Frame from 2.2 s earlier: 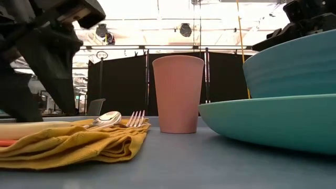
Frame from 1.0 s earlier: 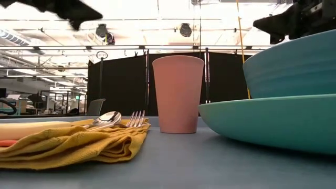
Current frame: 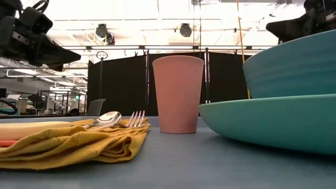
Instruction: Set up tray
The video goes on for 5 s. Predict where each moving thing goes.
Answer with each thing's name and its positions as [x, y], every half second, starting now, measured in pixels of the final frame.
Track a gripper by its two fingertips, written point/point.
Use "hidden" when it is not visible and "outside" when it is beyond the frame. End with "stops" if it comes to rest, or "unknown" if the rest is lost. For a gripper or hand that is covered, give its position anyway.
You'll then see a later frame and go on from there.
robot's left gripper: [80, 57]/[80, 57] [79, 52]/[79, 52] [79, 59]/[79, 59] [79, 72]/[79, 71] [81, 67]/[81, 67] [74, 42]/[74, 42] [78, 54]/[78, 54] [78, 57]/[78, 57] stops
robot's right gripper: [271, 37]/[271, 37] [269, 46]/[269, 46] [269, 47]/[269, 47] [269, 48]/[269, 48] [269, 43]/[269, 43] [271, 33]/[271, 33] [269, 44]/[269, 44] [268, 45]/[268, 45] stops

